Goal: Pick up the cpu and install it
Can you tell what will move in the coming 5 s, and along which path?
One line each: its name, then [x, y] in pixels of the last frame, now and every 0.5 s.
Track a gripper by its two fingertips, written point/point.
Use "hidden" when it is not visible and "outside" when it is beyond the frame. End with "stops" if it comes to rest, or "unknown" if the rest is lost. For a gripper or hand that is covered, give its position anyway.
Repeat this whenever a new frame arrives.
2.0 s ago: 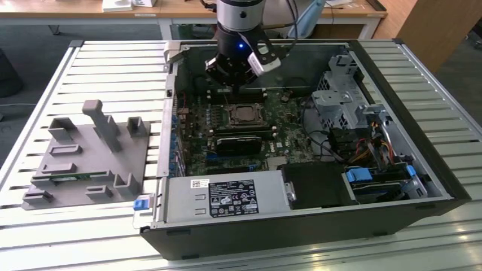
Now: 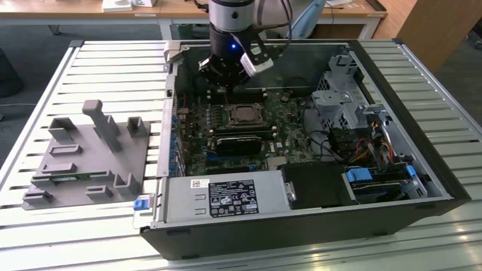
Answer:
gripper: [230, 107]/[229, 107] [227, 107]/[227, 107] [224, 107]/[224, 107] [221, 106]/[221, 106] [219, 106]/[219, 106] [218, 103]/[217, 103] [217, 101]/[217, 101] [219, 100]/[218, 100] [223, 99]/[223, 100] stops

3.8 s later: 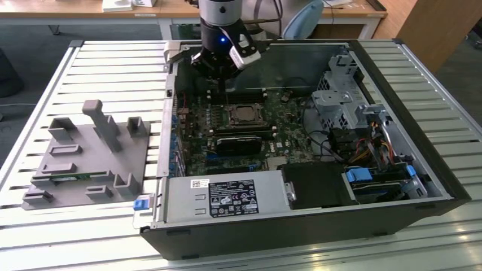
metal CPU socket lever: [227, 99] [228, 99] [228, 99] [229, 99] [233, 99] [236, 99] [240, 99] stops
gripper: [222, 100]/[221, 100] [224, 100]/[223, 100] [224, 100]/[224, 100] [225, 100]/[225, 100] [227, 100]/[226, 100] [230, 100]/[230, 100] [231, 99]/[231, 99] [231, 99]/[231, 99] [234, 101]/[234, 101] stops

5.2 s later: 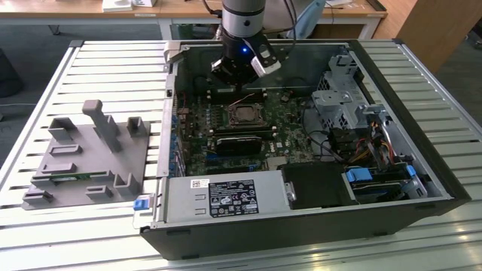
gripper: [238, 103]/[237, 103] [239, 103]/[239, 103] [240, 104]/[240, 104] [240, 104]/[240, 104] [242, 105]/[241, 105] [243, 104]/[242, 104] [244, 104]/[244, 104] [247, 105]/[246, 105] [248, 106]/[248, 106] stops

